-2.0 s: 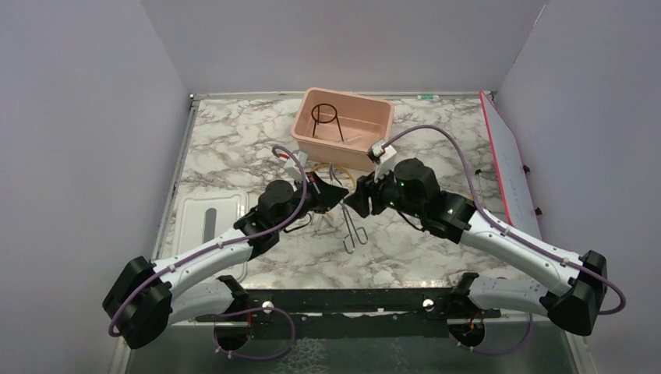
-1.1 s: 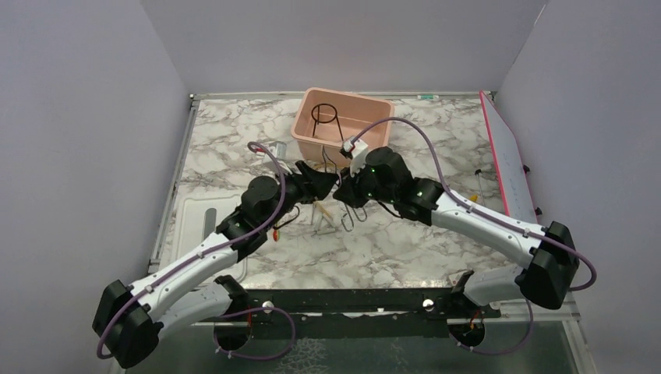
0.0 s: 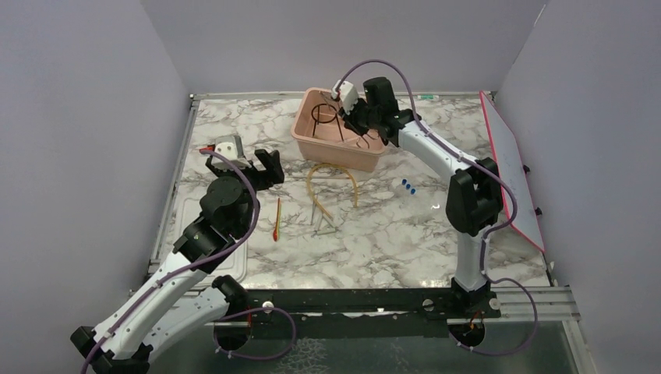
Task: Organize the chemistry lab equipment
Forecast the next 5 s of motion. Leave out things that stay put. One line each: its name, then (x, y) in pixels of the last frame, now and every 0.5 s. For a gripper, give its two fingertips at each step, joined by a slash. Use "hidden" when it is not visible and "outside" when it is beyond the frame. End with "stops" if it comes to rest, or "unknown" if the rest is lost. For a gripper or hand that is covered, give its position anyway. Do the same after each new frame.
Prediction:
metal crucible tongs: (349, 124) (346, 131) (343, 139) stops
test tube brush: (314, 208) (314, 208) (314, 208) (314, 208) (314, 208) (314, 208) (314, 208) (314, 208) (321, 180) (327, 153) (334, 128)
robot's left gripper: (245, 155)/(275, 151) (243, 156)/(274, 152) (243, 156)/(275, 152) (243, 157)/(274, 153) (253, 170)/(283, 166) (229, 167)/(259, 159) (224, 171)/(255, 163) (224, 172)/(255, 163) (226, 171)/(257, 163) (225, 171)/(256, 163) (254, 165)/(285, 167)
robot's right gripper: (347, 124)/(348, 122) (345, 142)/(346, 140) (339, 146)/(342, 139) (340, 139)/(345, 133) (334, 164)/(342, 159) (313, 192)/(316, 192) (309, 214)/(315, 213) (310, 211)/(316, 210) (311, 206)/(311, 206) (301, 198)/(301, 198) (334, 132)/(334, 132)

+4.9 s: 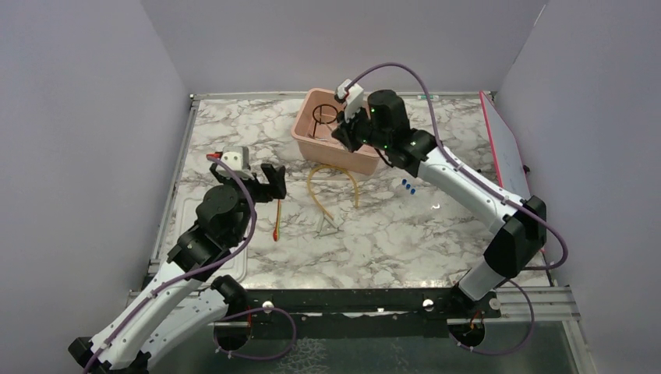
white clay triangle: (327, 223) (327, 223) (327, 223) (327, 223) (327, 223) (327, 223) (327, 223) (327, 222) (317, 220) (314, 218) (313, 216)
robot's left gripper: (252, 165)/(283, 166) (272, 166)/(302, 173) (274, 168)/(304, 175) (273, 169)/(303, 175) (268, 168)/(298, 173) (256, 167)/(287, 168) (250, 168)/(282, 167) stops
robot's right gripper: (332, 134)/(332, 134) (349, 122)/(349, 122) (344, 149)/(344, 149) (342, 142)/(344, 139) (337, 152)/(341, 147) (333, 214)/(339, 210) (329, 222)/(335, 219) (328, 223)/(331, 222) (317, 229)/(318, 229) (312, 230)/(313, 229) (314, 216)/(314, 215)

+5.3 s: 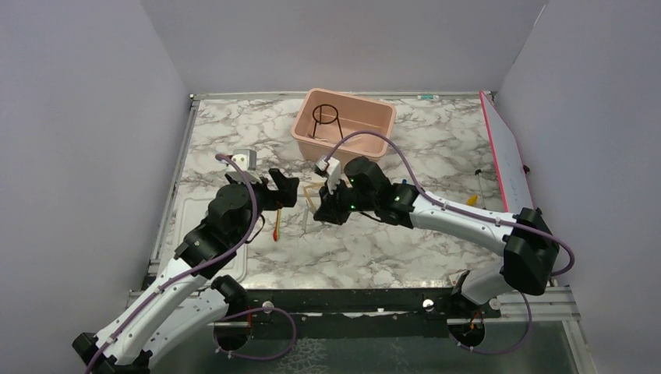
white clay triangle: (313, 215) (348, 245) (360, 254) (361, 253) (361, 251) (355, 215) (346, 134) (356, 116) (358, 133) (360, 141) hidden
yellow rubber tube: (325, 195) (334, 207) (337, 211) stops
robot's left gripper: (269, 178)/(297, 178) (277, 191)/(302, 186) (279, 195)/(304, 189) (280, 195)/(305, 189) (279, 194)/(304, 189) (275, 190)/(301, 184) (255, 162)/(284, 157) (254, 163)/(285, 160) stops
robot's right gripper: (315, 216)/(316, 216) (356, 252)/(356, 252) (365, 259)/(368, 257) (368, 262)/(375, 257) (370, 260)/(371, 260) (362, 241)/(363, 241) (356, 129)/(357, 128) (362, 122)/(363, 122) (366, 136)/(366, 136) (364, 134)/(371, 134) (355, 137)/(363, 136)

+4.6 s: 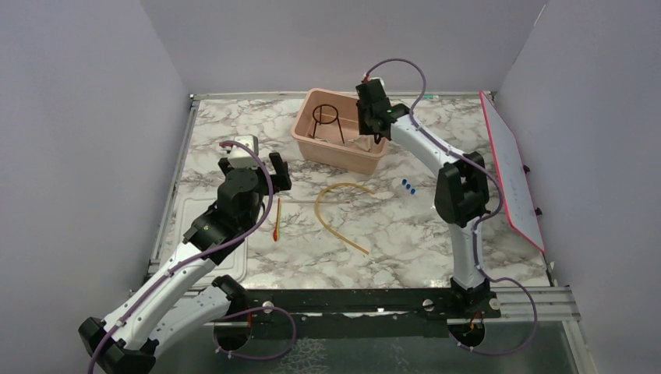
yellow rubber tube: (340, 213) (340, 213) (340, 213) (340, 213) (339, 213) (335, 209) (320, 208) (313, 212) stops
thin glass rod: (313, 201) (313, 201) (313, 201) (313, 201) (313, 201) (308, 191) (299, 169) (317, 142) (349, 108) (342, 132) (340, 141)
robot's left gripper: (253, 165)/(285, 162) (254, 167)/(285, 164) (227, 172)/(258, 162) (218, 174)/(248, 161) (219, 174)/(249, 161) (223, 174)/(253, 162) (224, 173)/(254, 162) (226, 173)/(257, 162) (229, 171)/(260, 162) (233, 172)/(264, 163) (236, 173)/(266, 164)
robot's right gripper: (364, 129)/(372, 128) (349, 151)/(357, 149) (314, 199)/(321, 194) (302, 202)/(307, 195) (305, 205)/(306, 203) (296, 197)/(296, 197) (289, 157)/(289, 157) (310, 133)/(310, 133) (341, 100)/(341, 100) (332, 127)/(332, 127) (331, 143)/(333, 140)

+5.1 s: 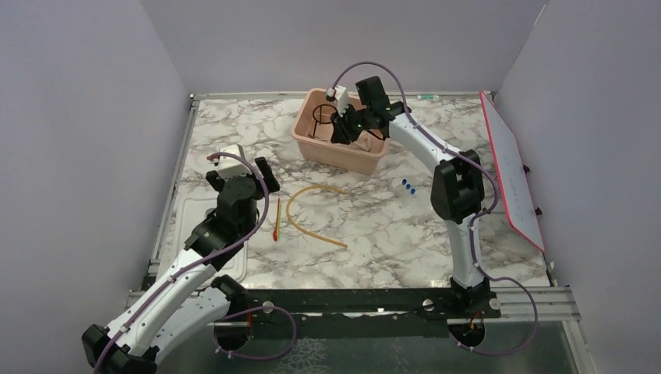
stacked colored plastic spatulas: (277, 220) (277, 220) (277, 220) (277, 220) (277, 220) (287, 196) (310, 161) (322, 153) (322, 154) (325, 137) (345, 118)
robot's left gripper: (237, 174)/(267, 165) (260, 193)/(281, 187) (268, 214)/(279, 211) (272, 224)/(282, 223) (277, 223)/(281, 223) (285, 199)/(285, 199) (317, 159)/(318, 159) (323, 157)/(324, 157) (324, 159)/(324, 159) (299, 155)/(316, 158) (274, 161)/(294, 162)
robot's right gripper: (331, 142)/(333, 138) (333, 127)/(337, 123) (339, 149)/(343, 147) (339, 158)/(343, 156) (339, 158)/(343, 156) (340, 160)/(344, 158) (323, 168)/(327, 165) (322, 150)/(328, 149) (318, 148)/(320, 147) (319, 127)/(320, 126) (340, 118)/(341, 118)

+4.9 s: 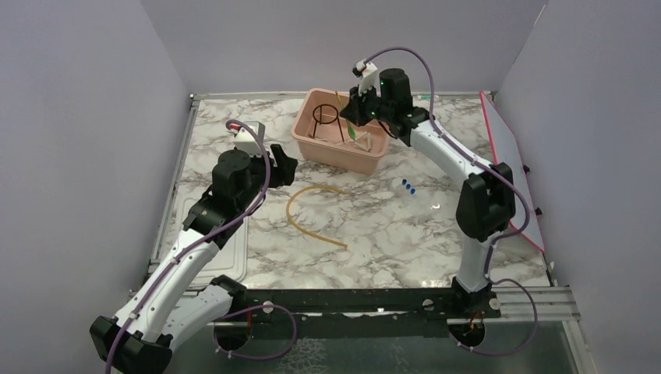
yellow rubber tube: (313, 212) (313, 212) (313, 212) (313, 212) (313, 212) (313, 212) (313, 213) (286, 169) (309, 130) (344, 114) (355, 124)
stacked colored plastic spatulas: (345, 116) (342, 132) hidden hidden hidden hidden hidden hidden hidden hidden hidden
robot's left gripper: (275, 159)/(296, 159) (271, 165)/(292, 166) (270, 165)/(291, 165) (219, 167)/(245, 158) (212, 176)/(238, 163) (208, 177)/(234, 162) (205, 178)/(229, 162) (202, 181)/(227, 164) (209, 180)/(235, 166) (214, 178)/(241, 166) (215, 178)/(243, 166)
robot's right gripper: (340, 114)/(340, 113) (330, 133)/(333, 129) (329, 132)/(335, 127) (291, 185)/(299, 181) (283, 214)/(291, 211) (286, 216)/(293, 213) (289, 214)/(289, 214) (274, 174)/(274, 174) (302, 107)/(302, 107) (350, 78)/(350, 78) (345, 99)/(345, 99)

